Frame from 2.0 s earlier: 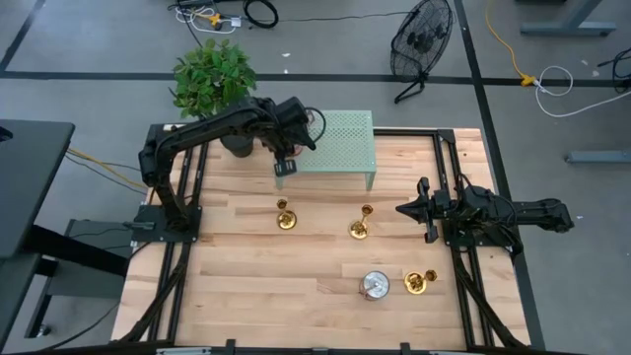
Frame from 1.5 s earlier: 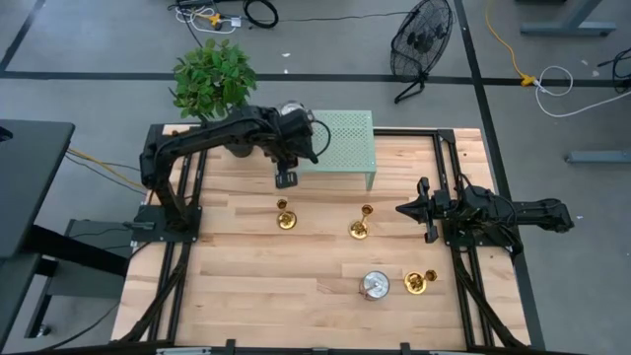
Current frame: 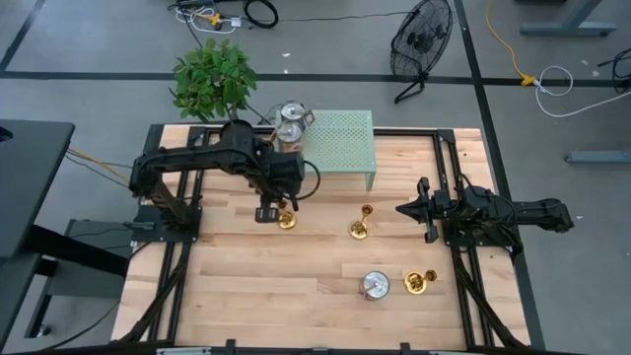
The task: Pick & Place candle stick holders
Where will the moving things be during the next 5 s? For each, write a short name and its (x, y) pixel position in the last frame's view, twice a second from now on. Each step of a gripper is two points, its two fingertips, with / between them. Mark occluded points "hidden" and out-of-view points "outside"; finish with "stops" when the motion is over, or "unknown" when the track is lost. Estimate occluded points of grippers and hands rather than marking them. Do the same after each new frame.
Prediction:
robot's left gripper: (282, 197)/(282, 198) (273, 195)/(273, 196) (264, 202)/(264, 203) (266, 210)/(266, 211) (262, 213)/(262, 214) (264, 214)/(264, 215) (268, 217)/(268, 218) (274, 214)/(274, 218) (275, 209)/(275, 222) (281, 205)/(282, 221) (285, 204)/(286, 220)

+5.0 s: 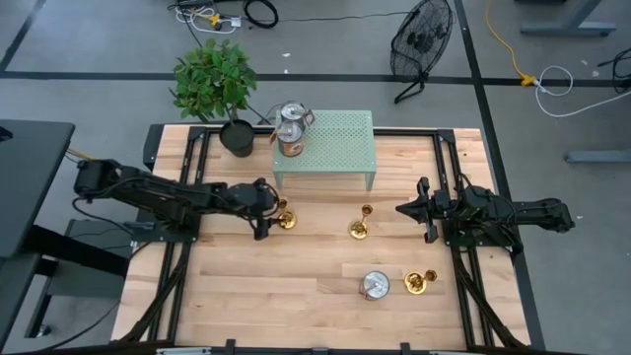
gold candlestick holder: (285, 214) (285, 214) (285, 214) (285, 214) (285, 214) (285, 214) (285, 214) (286, 215) (287, 216) (293, 207) (303, 193)
robot's left gripper: (285, 204)/(286, 220) (290, 205)/(291, 221) (290, 207)/(291, 219) (290, 209)/(291, 217) (290, 210)/(291, 216) (290, 211)/(291, 215) (291, 212)/(291, 214) (291, 212)/(291, 214) (291, 212)/(291, 214) (296, 211)/(296, 213) (309, 201)/(309, 203)

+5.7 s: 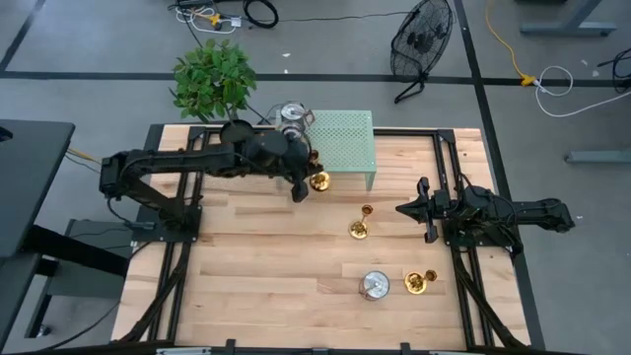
gold candlestick holder: (317, 173) (334, 150) (339, 130) (338, 136) (335, 142) (333, 142) (334, 142) (334, 145) stops
robot's left gripper: (322, 166)/(323, 168) (339, 145)/(339, 146) (343, 124)/(343, 125) (341, 131)/(342, 132) (341, 137)/(341, 138) (338, 134)/(339, 136) (338, 134)/(339, 136) (339, 139)/(340, 141) (342, 143)/(343, 144) (341, 143)/(342, 147) (338, 137)/(343, 149)

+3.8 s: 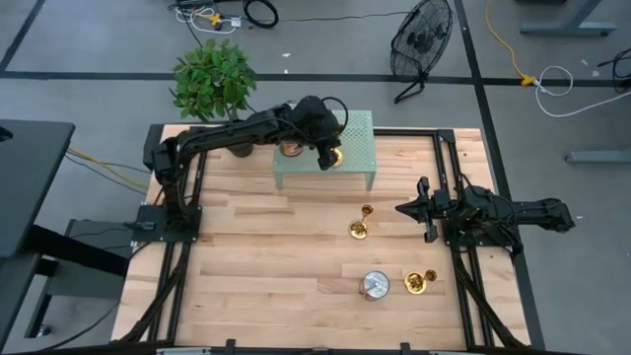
robot's left gripper: (340, 143)/(341, 144) (341, 143)/(342, 146) (339, 138)/(343, 147) (337, 137)/(342, 150) (328, 135)/(333, 149) (314, 152)/(316, 164) (309, 167)/(309, 173) (309, 169)/(309, 170) (309, 170)/(309, 171) (309, 181)/(309, 181) (298, 195)/(298, 195)

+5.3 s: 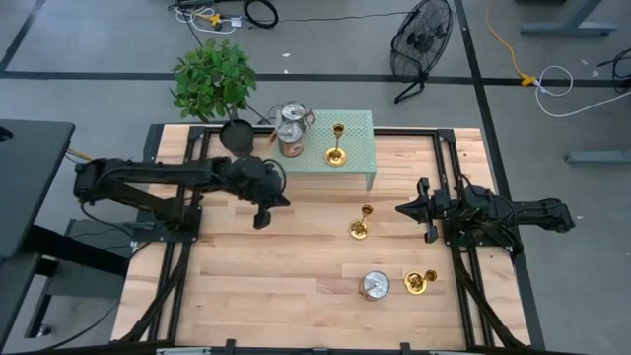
robot's left gripper: (291, 204)/(291, 204) (281, 212)/(281, 212) (277, 215)/(277, 215) (269, 220)/(269, 220) (264, 216)/(264, 216) (261, 216)/(261, 216) (258, 217)/(258, 217) (254, 216)/(254, 216) (251, 214)/(251, 214) stops

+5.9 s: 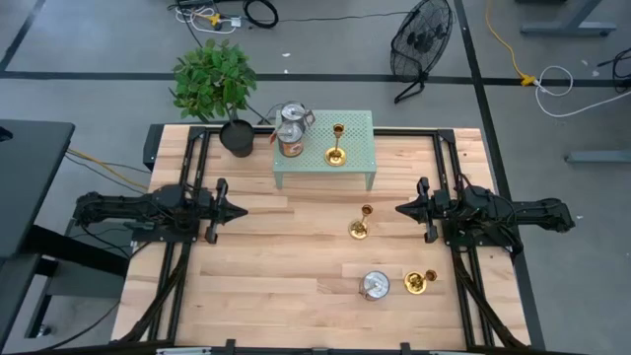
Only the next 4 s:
robot's right gripper: (397, 209)/(397, 209) (397, 209)/(397, 209) (397, 209)/(397, 209) (397, 209)/(397, 209) (398, 208)/(398, 208) (399, 205)/(399, 205) (403, 201)/(403, 201) (407, 198)/(407, 198) (412, 190)/(412, 190)

